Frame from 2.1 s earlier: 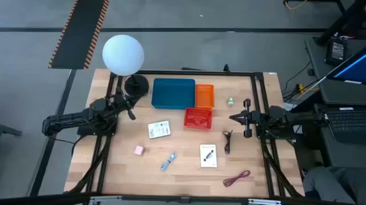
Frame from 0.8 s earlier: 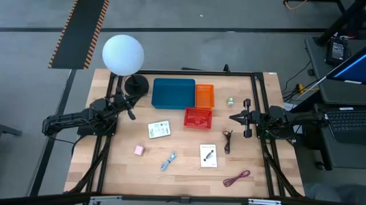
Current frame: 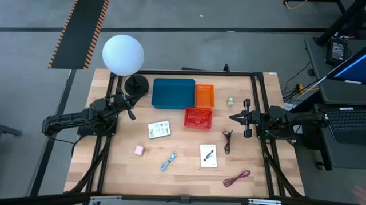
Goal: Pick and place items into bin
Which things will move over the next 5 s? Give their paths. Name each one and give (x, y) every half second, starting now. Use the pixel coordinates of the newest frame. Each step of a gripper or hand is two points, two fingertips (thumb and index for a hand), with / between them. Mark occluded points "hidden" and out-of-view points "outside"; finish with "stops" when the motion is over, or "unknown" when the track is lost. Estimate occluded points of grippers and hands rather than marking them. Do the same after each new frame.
human hand: (353, 196)/(356, 187) outside outside outside outside outside (235, 204)/(237, 200) (235, 204)/(237, 200) (235, 204)/(237, 200) outside outside

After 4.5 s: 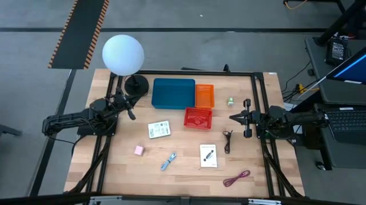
robot's left gripper: (142, 96)/(142, 96) (142, 96)/(142, 96) (142, 96)/(142, 96) (144, 103)/(144, 103) (145, 107)/(145, 107) (149, 107)/(149, 107) (152, 105)/(152, 105) (153, 103)/(153, 103) (152, 98)/(152, 98) stops
robot's right gripper: (230, 117)/(230, 117) (230, 117)/(230, 117) (230, 117)/(230, 117) (230, 117)/(230, 117) (231, 115)/(231, 115) (232, 108)/(232, 108) (231, 107)/(231, 107) (226, 104)/(226, 104) (227, 89)/(227, 89) (227, 93)/(227, 93) (229, 95)/(229, 95)

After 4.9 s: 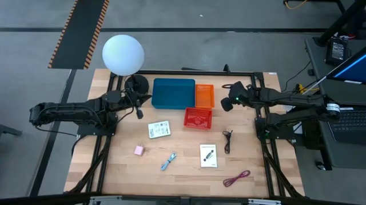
small green charger plug: hidden hidden hidden hidden hidden hidden hidden hidden hidden (218, 94) (209, 100)
robot's right gripper: (229, 95)/(229, 95) (231, 96)/(233, 95) (229, 99)/(236, 97) (227, 103)/(234, 101) (227, 102)/(234, 100) (227, 102)/(233, 100) (226, 104)/(232, 102) (227, 104)/(231, 102) (225, 103)/(228, 102) (216, 96)/(219, 93) (206, 104)/(207, 100)

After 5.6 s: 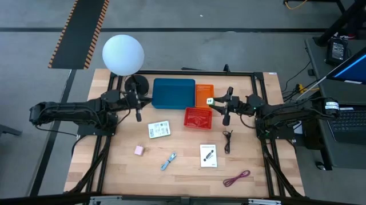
small green charger plug: (210, 101) (210, 101) (206, 101) (196, 102) (191, 102) stops
robot's left gripper: (155, 100)/(155, 100) (165, 99)/(165, 99) (180, 102)/(180, 102) (185, 102)/(185, 103) (185, 102)/(185, 103) (184, 98)/(184, 98) (184, 98)/(184, 100) (184, 96)/(185, 103) (185, 99)/(185, 106) (191, 97)/(192, 104) (191, 99)/(191, 106)
robot's right gripper: (210, 105)/(211, 100) (210, 104)/(211, 99) (206, 105)/(206, 100) (192, 106)/(192, 102) stops

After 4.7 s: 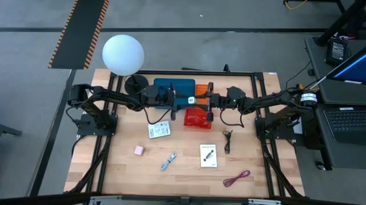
small green charger plug: (192, 100) (192, 101) (192, 101) (192, 101) (203, 116) (206, 128) stops
red plastic basket: (198, 118) (198, 118) (198, 118) (198, 118) (200, 121) (202, 124) stops
robot's left gripper: (191, 98)/(192, 105) (191, 99)/(191, 105) (191, 100)/(191, 105) (191, 101)/(191, 106) (190, 101)/(190, 101) (190, 100)/(190, 100) (183, 100)/(183, 100) (179, 107)/(179, 107) (175, 114)/(175, 115) stops
robot's right gripper: (192, 104)/(192, 99) (192, 104)/(192, 100) (192, 105)/(192, 100) (192, 106)/(192, 99) (191, 104)/(192, 94) (191, 103)/(192, 95) (192, 100)/(192, 99) (190, 102)/(190, 102) (195, 110)/(195, 110) (198, 112)/(198, 112) (198, 112)/(198, 112)

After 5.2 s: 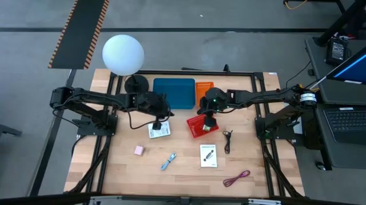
robot's left gripper: (174, 116)/(174, 116) (172, 121)/(172, 121) (169, 124)/(169, 124) (171, 129)/(171, 129) (163, 126)/(163, 126) (162, 120)/(162, 120) (160, 123)/(160, 123) (163, 132)/(163, 132) (168, 137)/(168, 137) stops
robot's right gripper: (197, 114)/(197, 114) (195, 120)/(195, 120) (194, 121)/(194, 121) (202, 120)/(202, 120) (211, 113)/(211, 113) (212, 113)/(212, 113) (213, 114)/(213, 114) (221, 118)/(221, 118) (229, 129)/(229, 129) (232, 137)/(232, 137) (227, 143)/(232, 140)

